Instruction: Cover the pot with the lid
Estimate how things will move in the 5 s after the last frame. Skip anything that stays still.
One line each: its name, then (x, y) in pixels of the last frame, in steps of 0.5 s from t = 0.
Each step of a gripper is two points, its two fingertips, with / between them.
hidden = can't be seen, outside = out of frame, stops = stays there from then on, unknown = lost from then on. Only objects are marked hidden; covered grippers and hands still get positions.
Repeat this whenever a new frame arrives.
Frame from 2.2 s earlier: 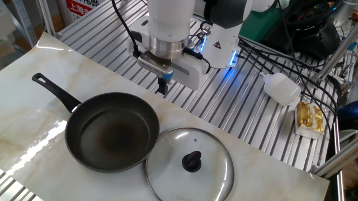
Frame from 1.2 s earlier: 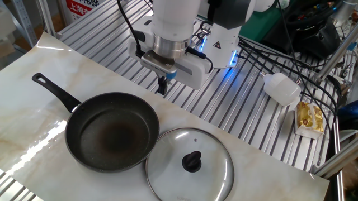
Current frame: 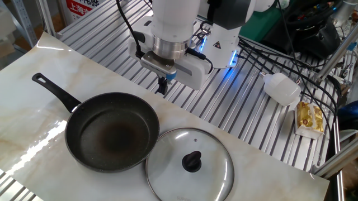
gripper: (163, 92)/(163, 92) (163, 92)/(163, 92) (163, 92)/(163, 92) (163, 96)/(163, 96) (166, 101)/(166, 101) (177, 112)/(177, 112) (180, 116)/(180, 116) (179, 118)/(179, 118) (179, 117)/(179, 117) (179, 120)/(179, 120) (180, 128)/(180, 128)

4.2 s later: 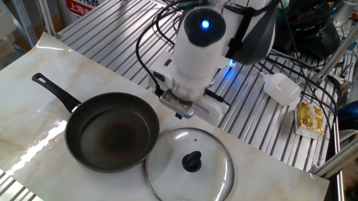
gripper: (179, 116)/(179, 116) (179, 125)/(179, 125) (184, 132)/(184, 132) (192, 144)/(192, 144) (191, 150)/(191, 150) (191, 155)/(191, 155) (194, 157)/(194, 157) (194, 157)/(194, 157) (194, 157)/(194, 157) (187, 152)/(201, 162) (181, 153)/(203, 169)

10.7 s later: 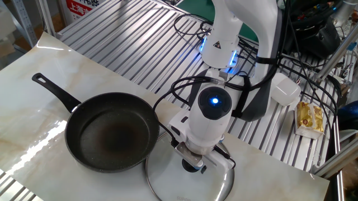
glass lid with black knob: (190, 168) (190, 168) (190, 168) (192, 167) (196, 165) (200, 163) (203, 160) (206, 157) (194, 155) (175, 154) (160, 151)
gripper: (182, 153)/(202, 170) (182, 153)/(202, 170) (182, 153)/(202, 170) (189, 158)/(196, 164) (193, 154)/(200, 161) (200, 152)/(207, 158) (208, 148)/(215, 155) (206, 144)/(214, 151) (191, 140)/(199, 147) (178, 138)/(185, 145) (159, 136)/(167, 142)

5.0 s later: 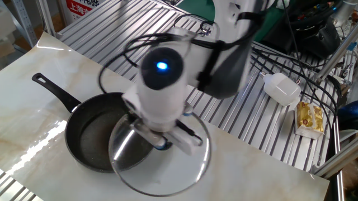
glass lid with black knob: (160, 151) (151, 145) (142, 138) (141, 139) (140, 138) (136, 135) (126, 128) (120, 123) (116, 122) stops
gripper: (159, 136)/(167, 142) (145, 128)/(153, 134) (138, 124)/(146, 130) (137, 124)/(146, 130) (137, 125)/(146, 130) (132, 121)/(140, 126) (124, 115)/(132, 119) (117, 110)/(125, 115) (112, 110)/(120, 114) stops

